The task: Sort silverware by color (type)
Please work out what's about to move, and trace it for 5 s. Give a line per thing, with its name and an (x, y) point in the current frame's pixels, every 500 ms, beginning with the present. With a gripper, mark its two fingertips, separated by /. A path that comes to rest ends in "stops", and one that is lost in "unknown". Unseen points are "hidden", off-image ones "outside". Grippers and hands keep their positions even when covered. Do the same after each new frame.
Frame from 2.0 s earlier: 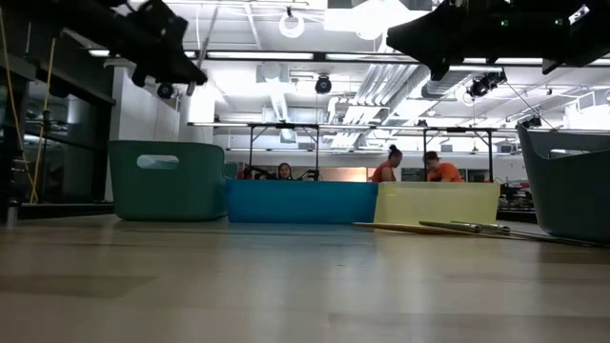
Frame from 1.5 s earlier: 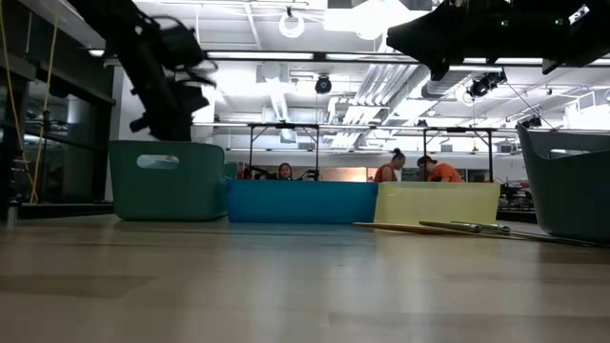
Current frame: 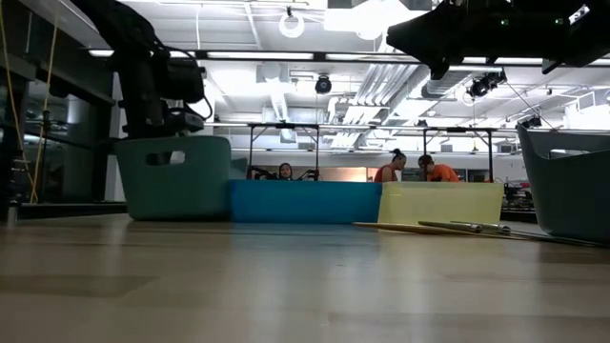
robot's left gripper: (154, 185)/(161, 183) (169, 169)/(175, 166) (222, 74)/(223, 73) (200, 23)/(200, 23) (199, 30)/(199, 30) stops

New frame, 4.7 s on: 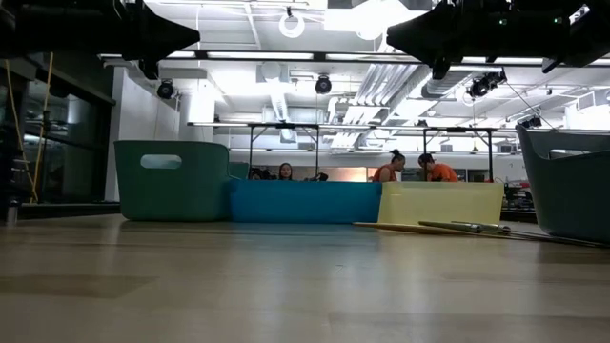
robot's left gripper: (199, 35)/(199, 35) outside outside (58, 76)/outside outside outside outside outside outside outside (173, 69)/(169, 69)

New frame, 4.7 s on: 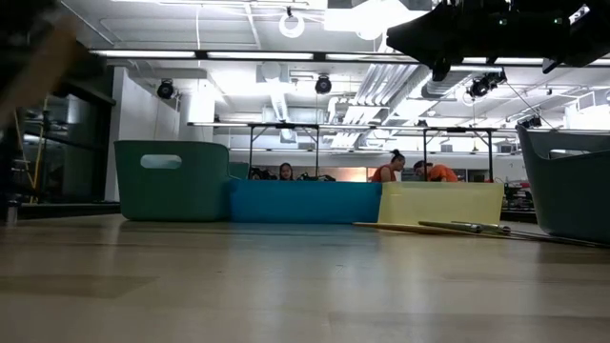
silver knife: (34, 76) (262, 13) (260, 36) (246, 42) (239, 47) (236, 57) hidden hidden hidden hidden hidden
robot's left gripper: outside (267, 8)/(266, 6) (264, 47)/(264, 46) (247, 54)/(247, 52) (244, 58)/(244, 57) (238, 72)/(239, 72) (204, 138)/(205, 138) (166, 179)/(167, 179) (158, 191)/(161, 191) (169, 160)/(174, 161) (206, 68)/(210, 62)
robot's right gripper: (386, 32)/(386, 41) (386, 33)/(386, 41) (387, 30)/(386, 39) (364, 34)/(363, 42) (358, 39)/(358, 47) stops

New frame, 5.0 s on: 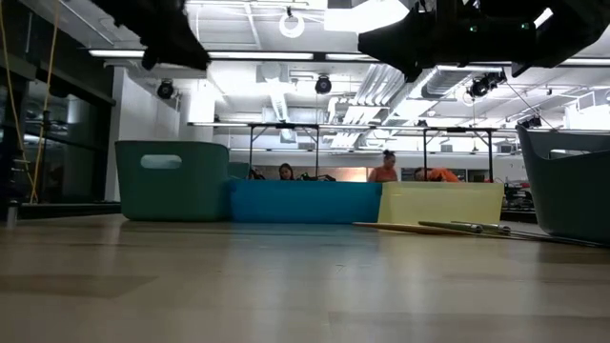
robot's left gripper: (206, 68)/(210, 62) (199, 51)/(197, 44) (198, 53)/(196, 48) (197, 46)/(193, 40) outside outside outside outside outside outside (78, 209)/(76, 209)

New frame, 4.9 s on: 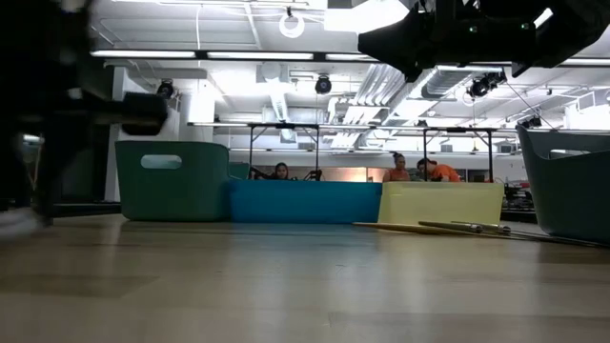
silver knife: (15, 225) (201, 117) (213, 79) (225, 40) (225, 35) (222, 39) (218, 66) (214, 109) hidden hidden hidden
robot's left gripper: (39, 223)/(36, 224) (183, 144)/(182, 144) (220, 47)/(219, 47) (229, 30)/(229, 30) (224, 23)/(224, 22) (222, 23)/(222, 22) (228, 29)/(228, 28) (225, 93)/(226, 93) (205, 166)/(205, 166) (190, 175)/(191, 175) (189, 174)/(194, 175)

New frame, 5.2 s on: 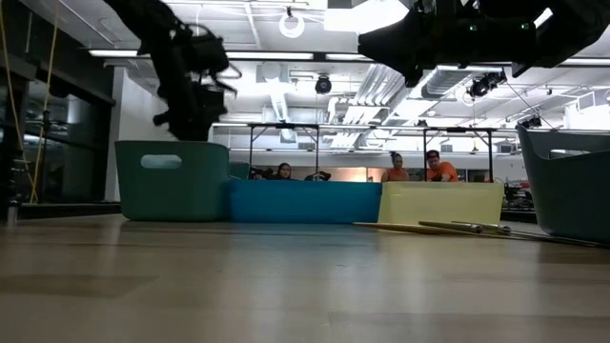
robot's left gripper: (198, 155)/(204, 155) (239, 65)/(243, 59) (214, 36)/(209, 25) (212, 44)/(208, 35) (212, 43)/(208, 34) (212, 43)/(208, 34) (212, 43)/(208, 35) (211, 51)/(208, 43) (211, 54)/(208, 46) stops
robot's right gripper: (358, 40)/(358, 48) (358, 43)/(358, 51) (358, 40)/(358, 48) (358, 38)/(358, 45) (352, 48)/(352, 55) (351, 48)/(351, 55) (325, 41)/(325, 50) (398, 174)/(400, 177) (402, 213)/(408, 210) (418, 244)/(422, 239) (411, 242)/(411, 241)

